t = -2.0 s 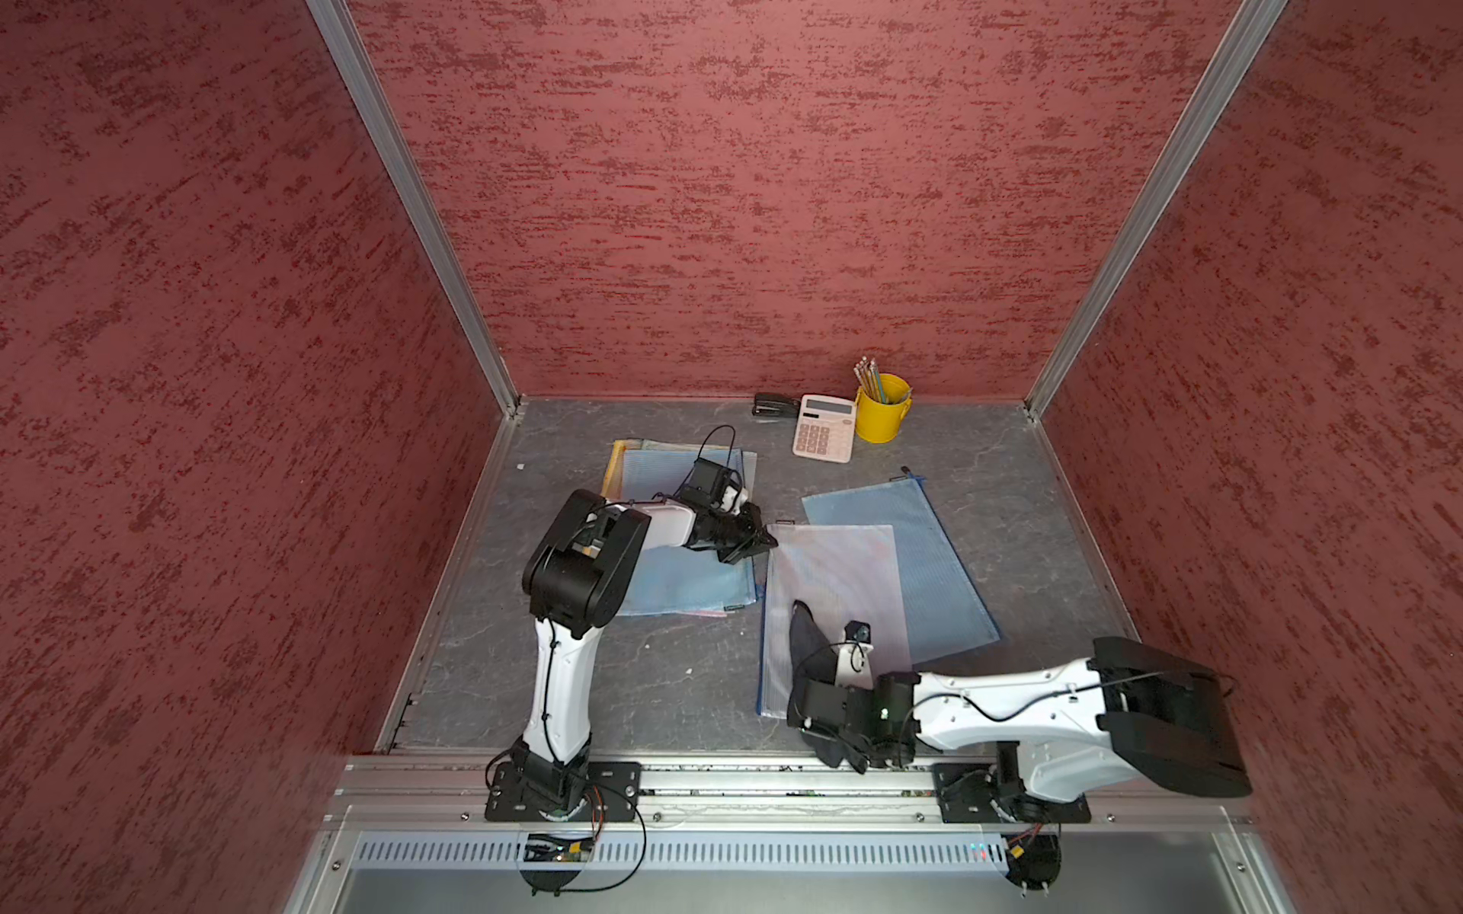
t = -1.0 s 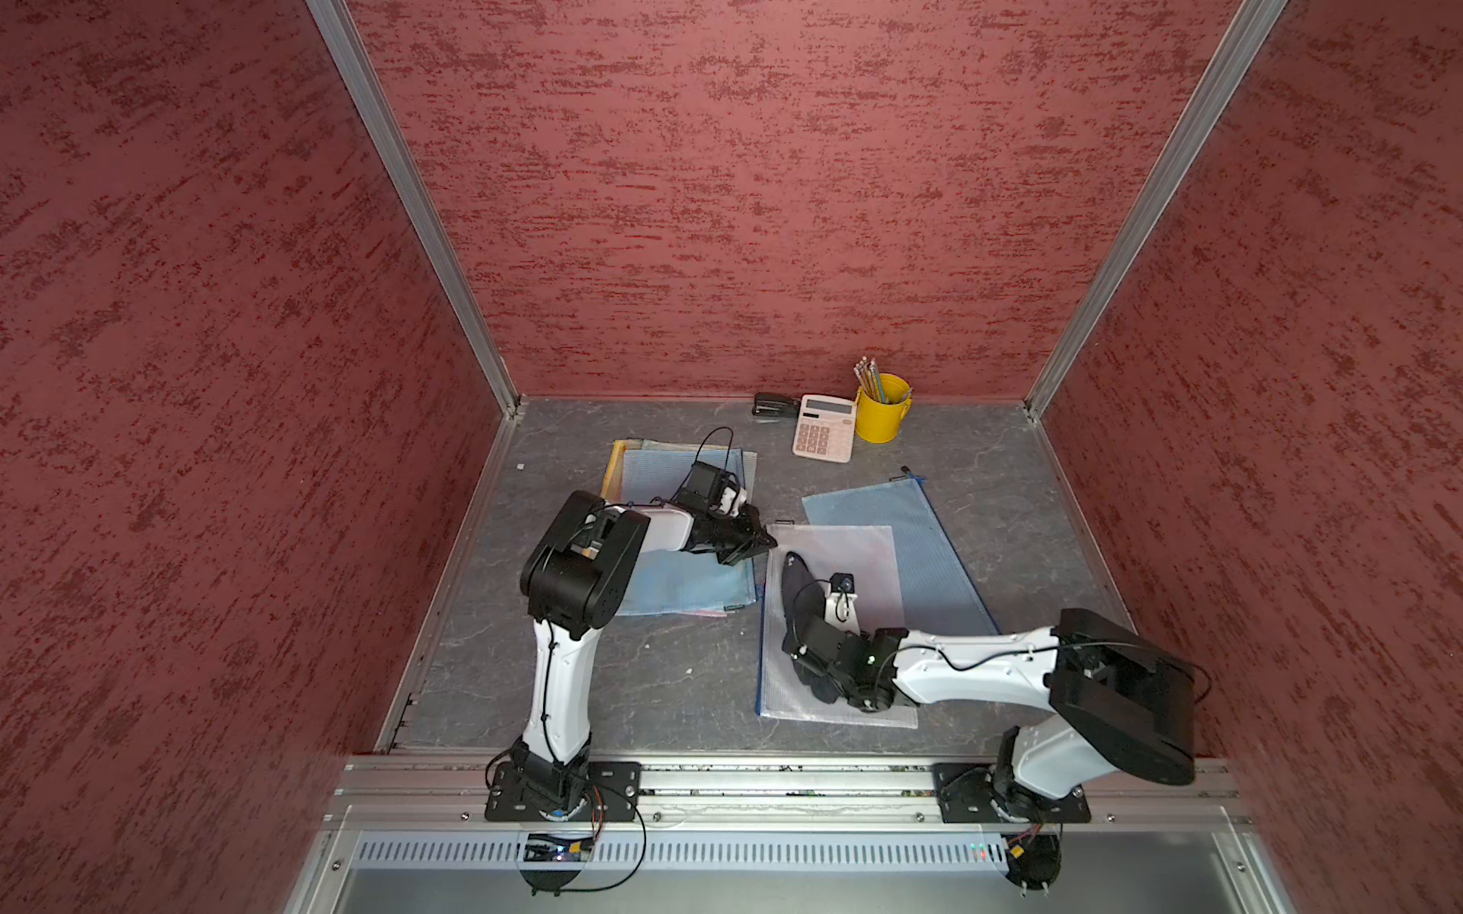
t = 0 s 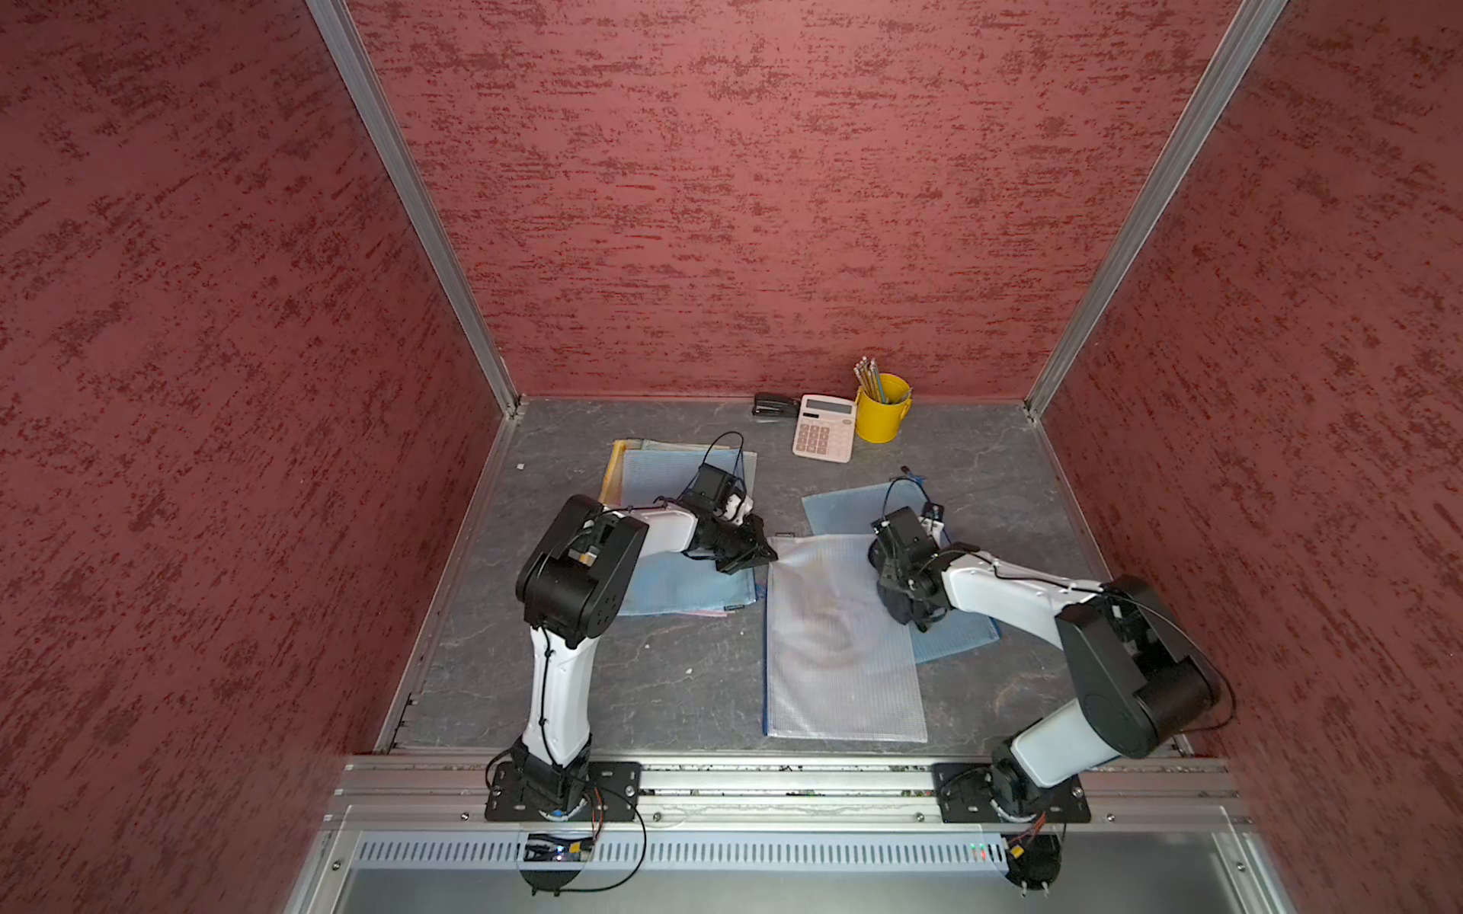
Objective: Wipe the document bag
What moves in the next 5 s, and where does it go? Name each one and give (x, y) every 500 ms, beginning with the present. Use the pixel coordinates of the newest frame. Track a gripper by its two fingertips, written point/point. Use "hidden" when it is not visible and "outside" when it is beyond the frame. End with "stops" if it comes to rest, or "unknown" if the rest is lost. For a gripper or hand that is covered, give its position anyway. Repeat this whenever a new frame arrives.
translucent white document bag: (841, 635) (833, 638) (820, 632) (819, 626) (817, 622) (818, 622) (818, 624) (814, 624) (814, 626) (821, 622) (821, 616)
dark grey cloth: (898, 580) (826, 552) (844, 594) (799, 597) (836, 642) (824, 606) (819, 577) (850, 594) (757, 638) (802, 711) (829, 589)
robot's right gripper: (907, 570)/(910, 570) (791, 527)/(793, 528) (889, 593)/(891, 593) (790, 589)/(792, 589) (841, 650)/(844, 651) (815, 533)/(818, 533) (838, 580)/(840, 581) (854, 566)/(856, 567) (755, 635)/(757, 634) (810, 702)/(812, 702) (830, 585)/(832, 585)

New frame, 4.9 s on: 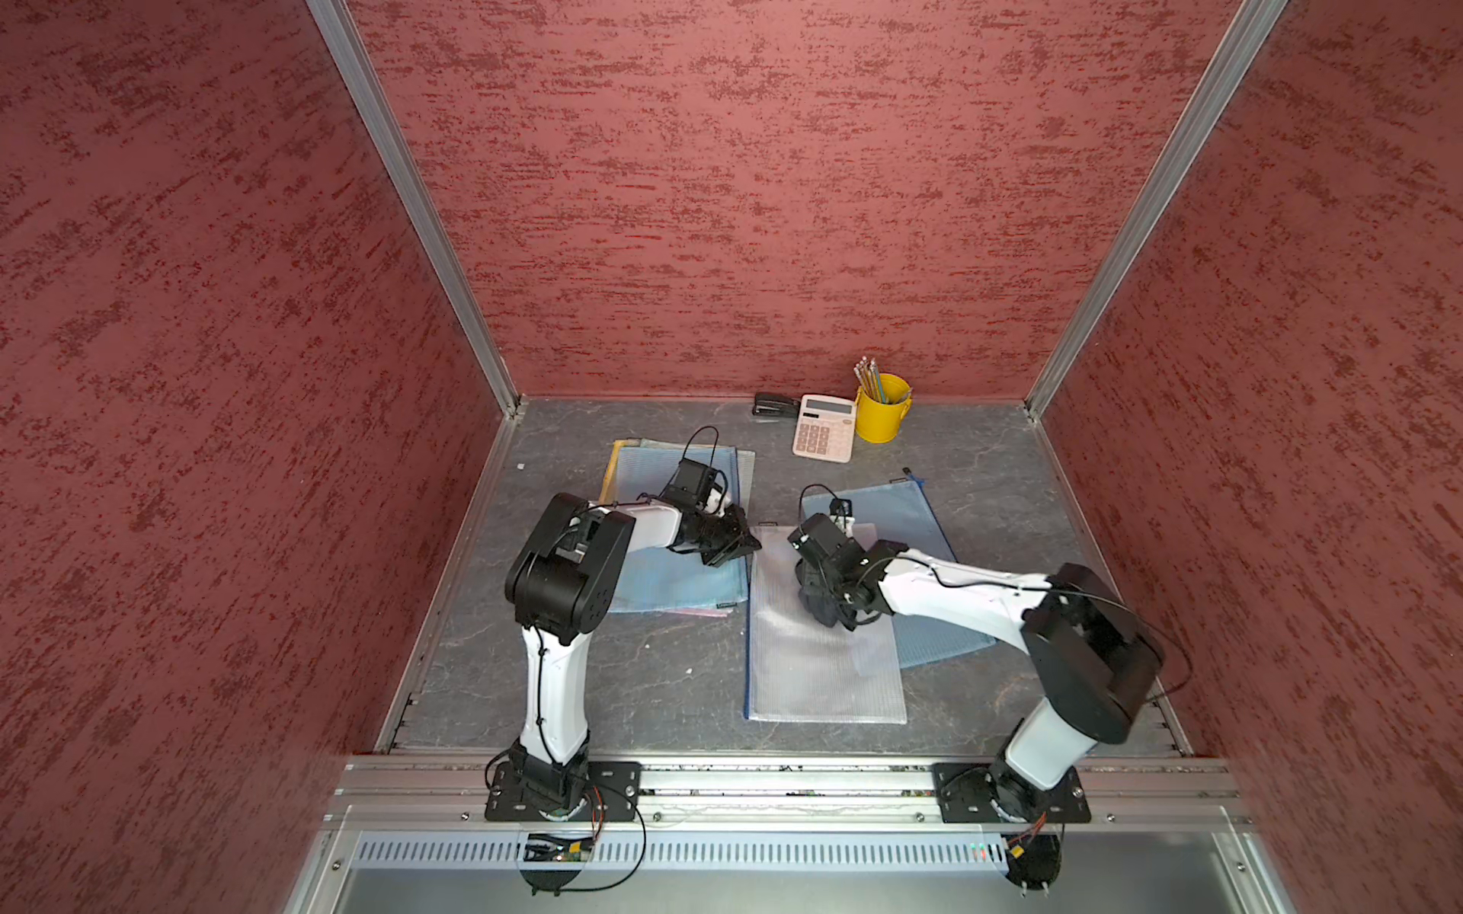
translucent white document bag: (823, 622) (812, 594) (702, 532) stops
blue document bag: (896, 574) (896, 574) (896, 574) (896, 574) (896, 574) (896, 574) (892, 574) (883, 570) (873, 560) (869, 548) (867, 546)
dark grey cloth: (821, 583) (864, 615) (832, 532) (882, 532) (945, 522) (955, 548) (942, 574) (927, 576) (913, 572) stops
robot's left gripper: (760, 548)/(760, 547) (768, 503)/(769, 502) (668, 452)/(668, 452) (640, 461)/(645, 457) (670, 456)/(696, 444) (801, 541)/(828, 527) (811, 555)/(841, 540) (812, 533)/(843, 519) (799, 504)/(830, 493) (814, 498)/(836, 483) (823, 510)/(837, 493)
robot's right gripper: (824, 568)/(826, 569) (862, 588)/(864, 588) (835, 510)/(838, 511) (884, 511)/(887, 511) (967, 481)/(969, 482) (955, 537)/(957, 538) (940, 571)/(943, 572) (927, 577)/(930, 578) (913, 566)/(915, 567) (904, 559)/(906, 559) (903, 557)/(905, 558)

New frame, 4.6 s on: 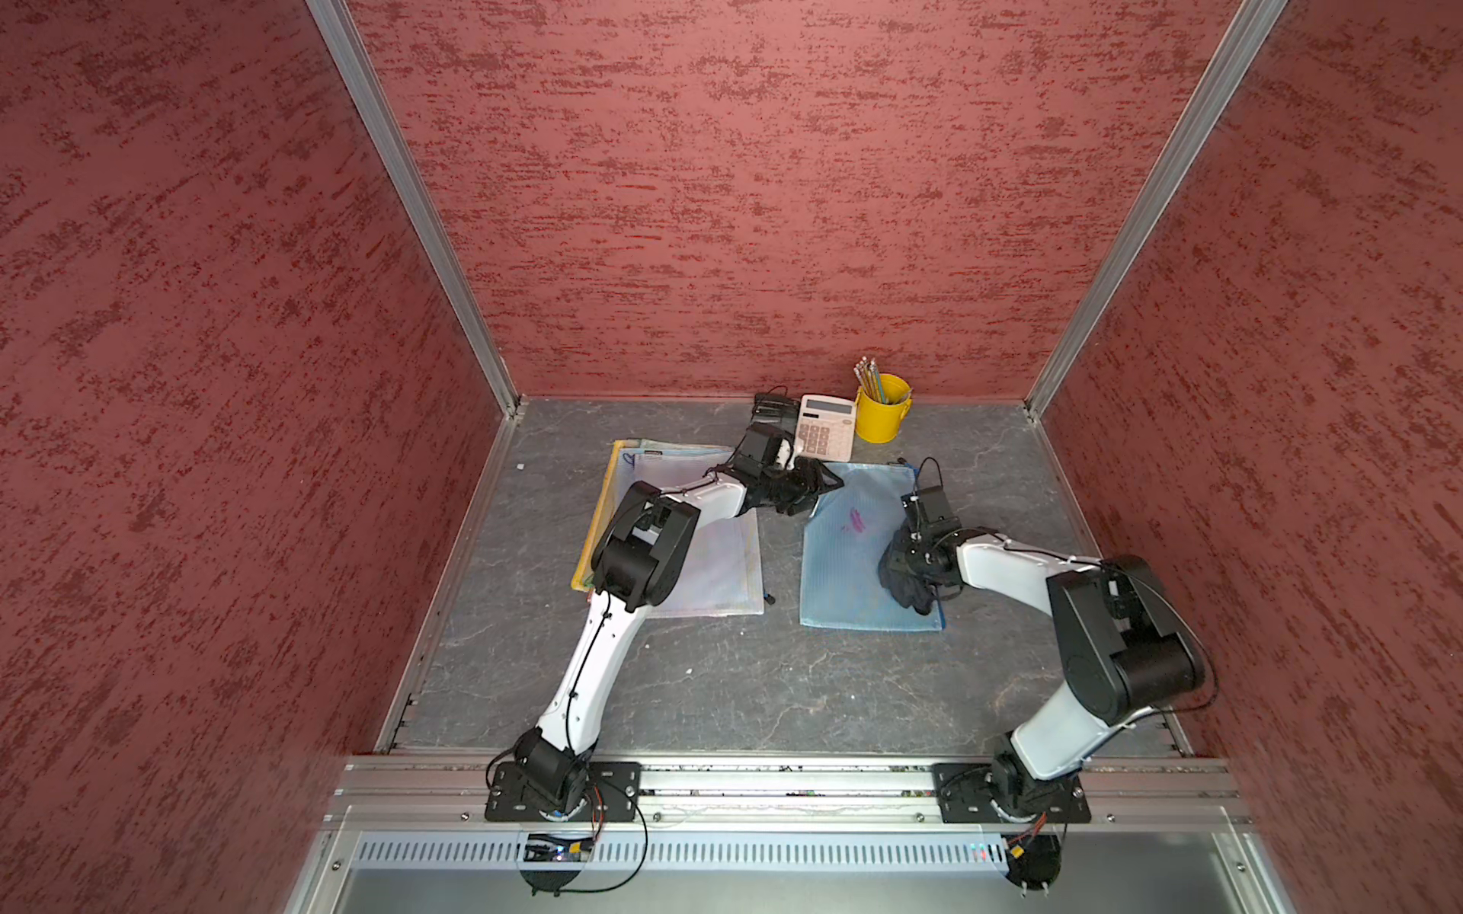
blue document bag: (869, 546) (866, 546) (869, 559) (871, 582) (875, 593) (874, 597) (871, 602) (864, 605) stops
dark grey cloth: (905, 569) (905, 569) (915, 551) (877, 554) (854, 575) (852, 577) (844, 568) (853, 585) (867, 611) (825, 559) (838, 568)
robot's left gripper: (824, 500)/(844, 485) (816, 505)/(829, 489) (829, 493)/(829, 492) (825, 523)/(825, 523) (819, 538)/(820, 537) (802, 536)/(802, 536) (814, 546)/(814, 546) (811, 549)/(811, 548) stops
robot's right gripper: (903, 558)/(906, 559) (903, 557)/(905, 557) (907, 557)/(909, 557) (876, 474)/(878, 475) (853, 566)/(855, 567) (886, 626)/(888, 626) (829, 516)/(831, 516) (853, 572)/(856, 572) (872, 570)/(874, 570) (828, 561)/(830, 561) (880, 651)/(882, 651)

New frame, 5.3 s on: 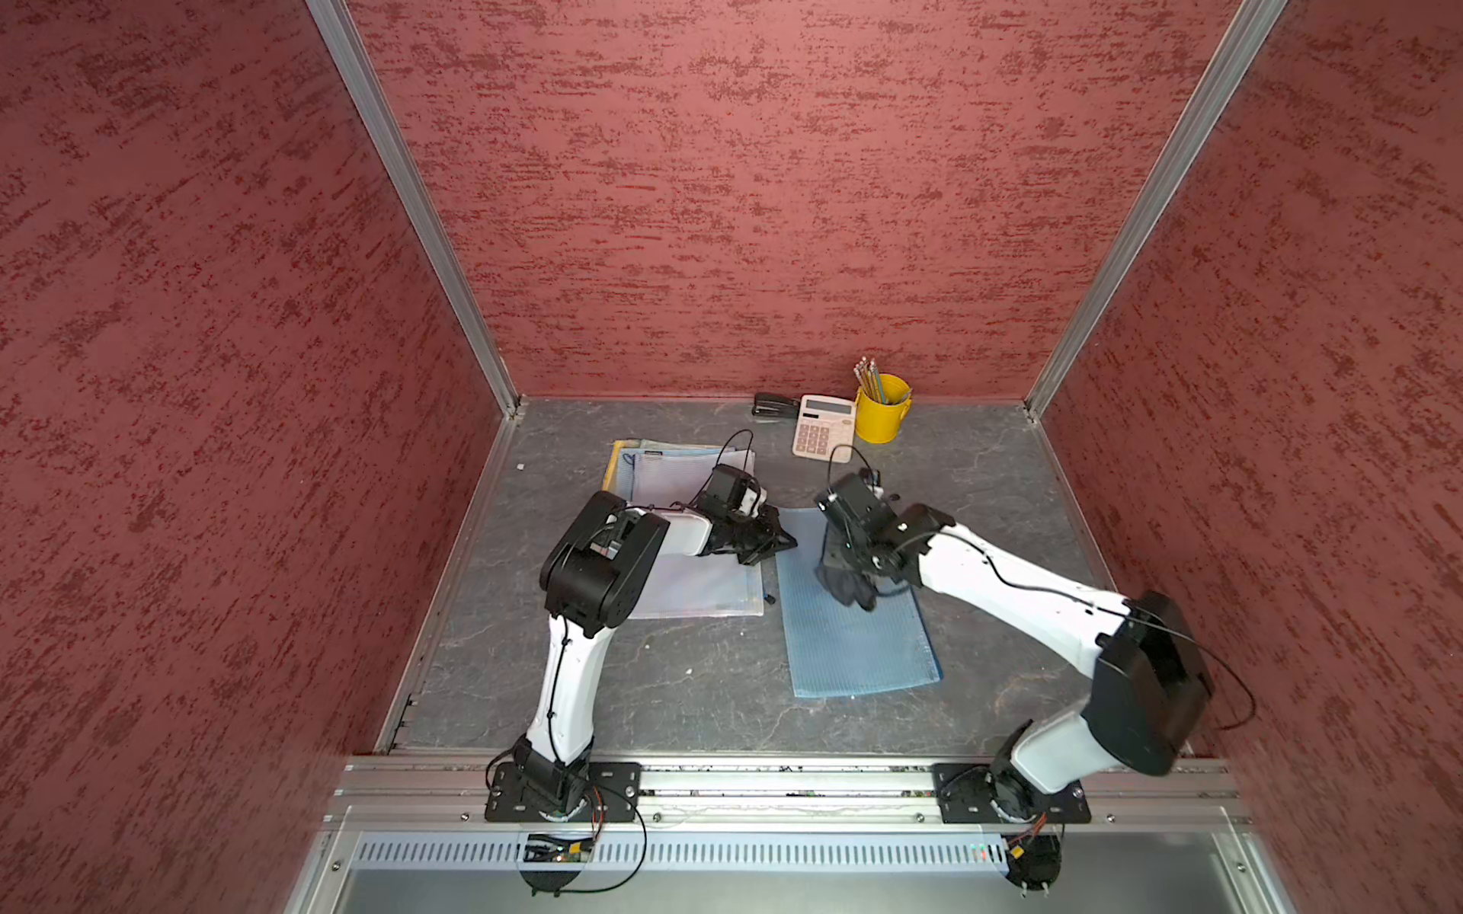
blue document bag: (853, 601) (857, 602) (854, 605) (849, 604) (845, 605) (842, 606) (847, 609) (820, 605) (738, 589) (756, 611) (791, 631)
dark grey cloth: (846, 569) (816, 568) (821, 594) (847, 638) (827, 582) (848, 631) (884, 564) (944, 511) (956, 522) (965, 532) (953, 538)
robot's left gripper: (795, 545)/(796, 545) (800, 547)/(801, 547) (800, 548)/(800, 547) (792, 547)/(792, 547) (792, 548)/(793, 548) (792, 549)/(792, 548) (792, 551)/(793, 551) (789, 548)/(790, 548) (717, 465)/(718, 465) (824, 561)/(825, 561) (813, 531)/(849, 531)
robot's right gripper: (844, 546)/(846, 546) (822, 565)/(825, 565) (826, 610)/(828, 610) (855, 594)/(858, 594) (823, 551)/(826, 551) (874, 670)/(877, 671) (882, 532)/(885, 533) (985, 472)/(988, 473) (961, 518)/(963, 519) (974, 506)/(976, 507) (980, 510)/(983, 511)

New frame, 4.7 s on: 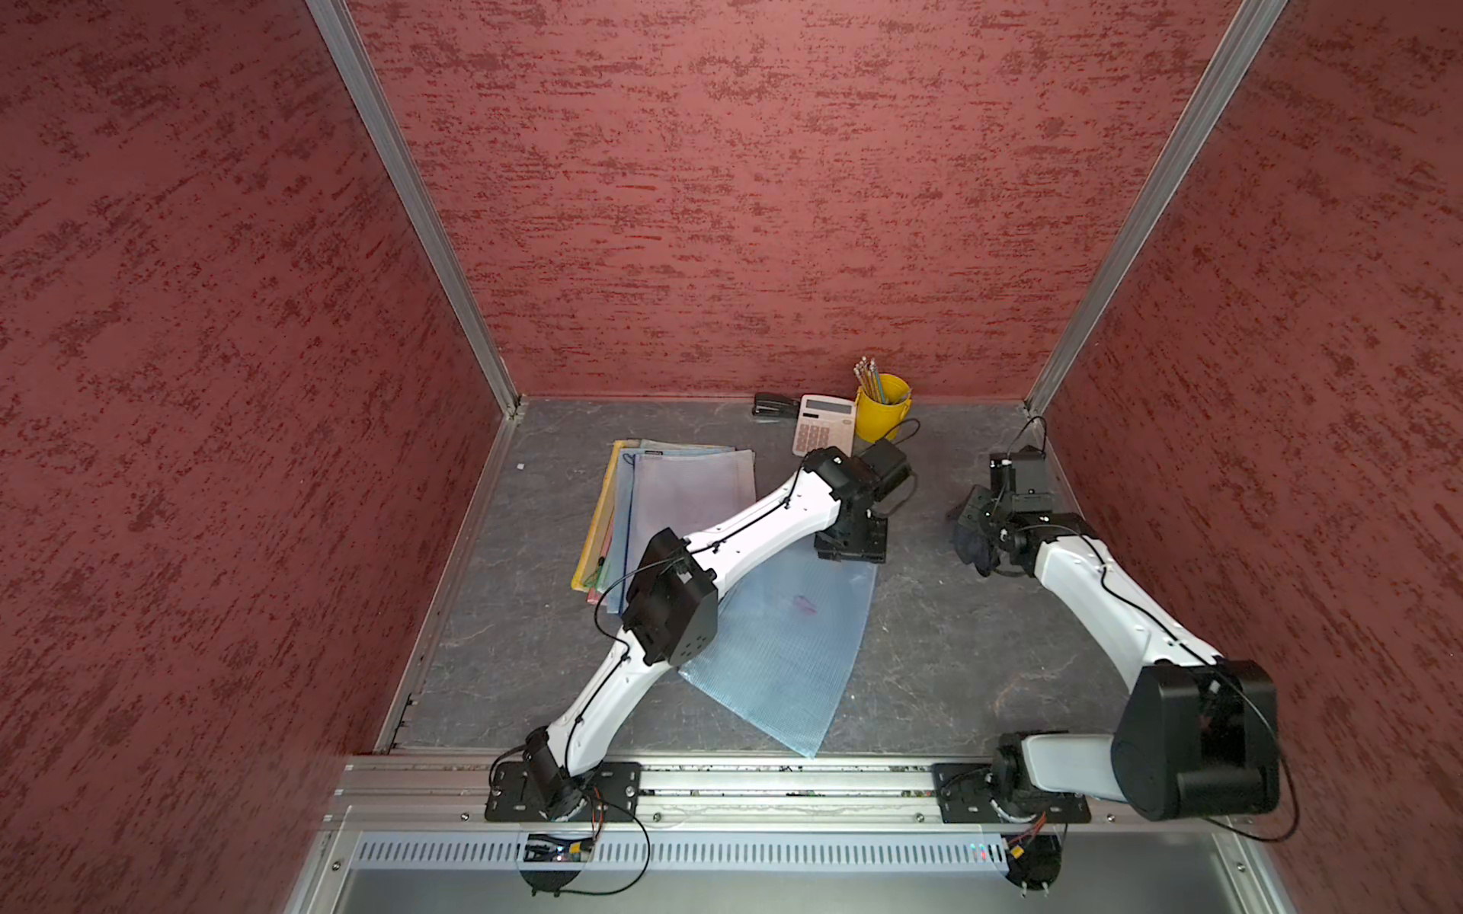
blue document bag: (791, 631) (791, 631) (791, 631) (792, 631) (808, 630) (845, 627) (860, 620) (858, 614) stops
dark grey cloth: (976, 532) (938, 542) (870, 575) (856, 589) (852, 589) (846, 599) (854, 598) (861, 587) (855, 574) (848, 562) (885, 580)
robot's left gripper: (842, 556)/(874, 559) (743, 521)/(778, 518) (745, 548)/(778, 548) (771, 558)/(782, 558) (782, 559)/(783, 558) (821, 563)/(822, 563) (814, 564)/(815, 563) (796, 560)/(796, 560) stops
robot's right gripper: (983, 508)/(986, 509) (954, 514)/(957, 515) (878, 587)/(880, 587) (861, 595)/(864, 596) (861, 530)/(864, 530) (833, 596)/(868, 591) (836, 588)/(868, 585) (898, 569)/(899, 569) (838, 560)/(863, 560) (845, 570)/(860, 571) (884, 582)/(886, 582)

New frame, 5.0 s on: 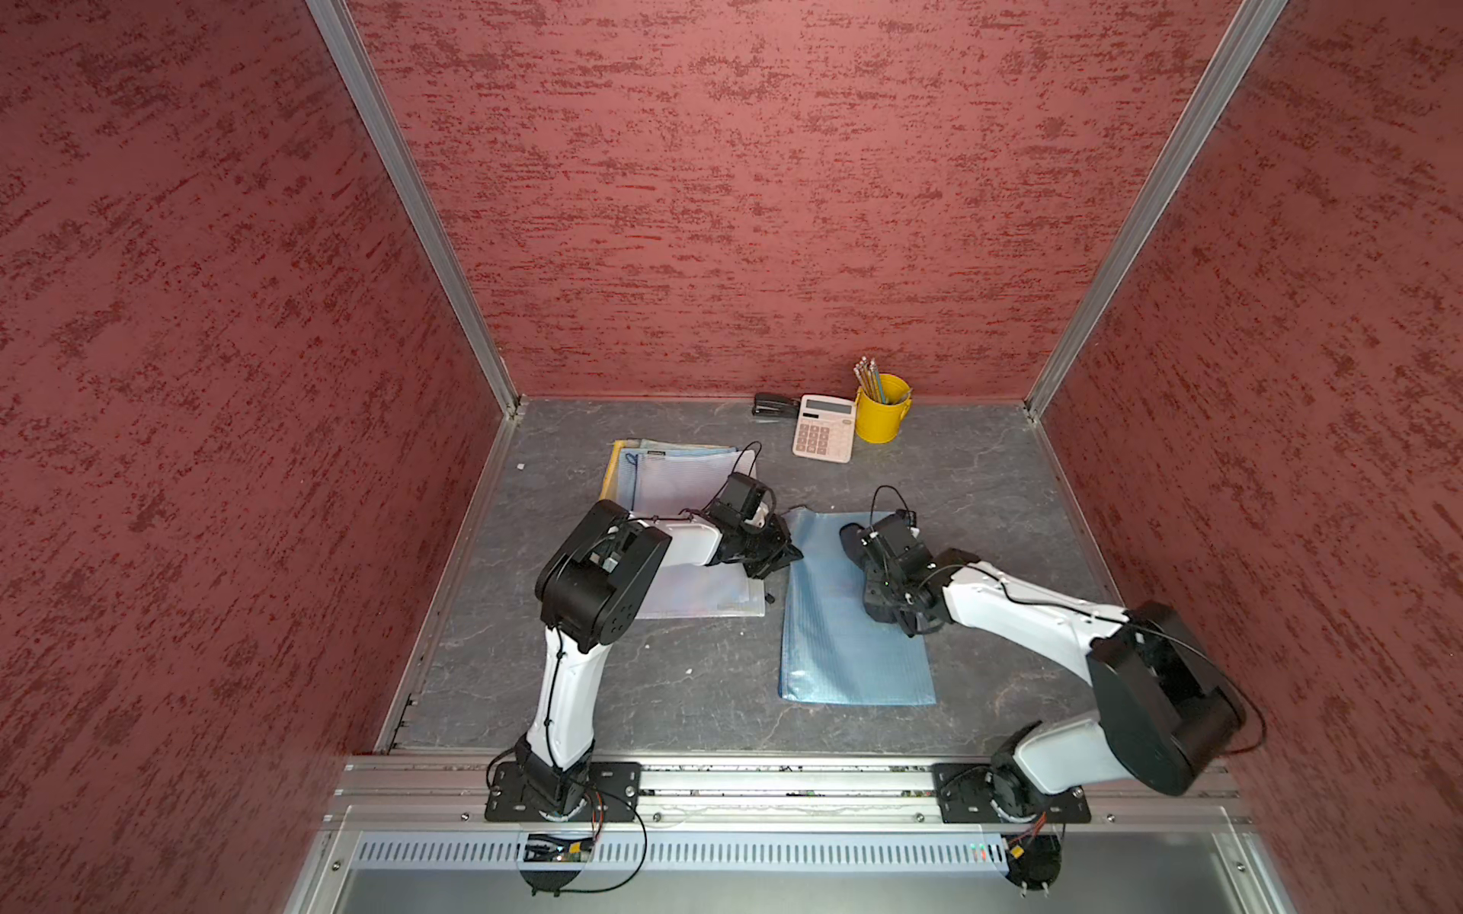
dark grey cloth: (885, 580) (825, 567) (847, 584) (832, 623) (802, 704) (836, 602) (848, 646) (845, 586) (864, 562) (809, 539) (852, 608)
robot's right gripper: (884, 582)/(886, 582) (821, 577)/(823, 577) (880, 661)/(882, 662) (811, 594)/(813, 594) (801, 725)/(803, 725) (824, 596)/(826, 596) (851, 708)/(853, 708) (826, 589)/(828, 589) (889, 553)/(891, 554) (842, 578)/(845, 578) (899, 628)/(902, 629)

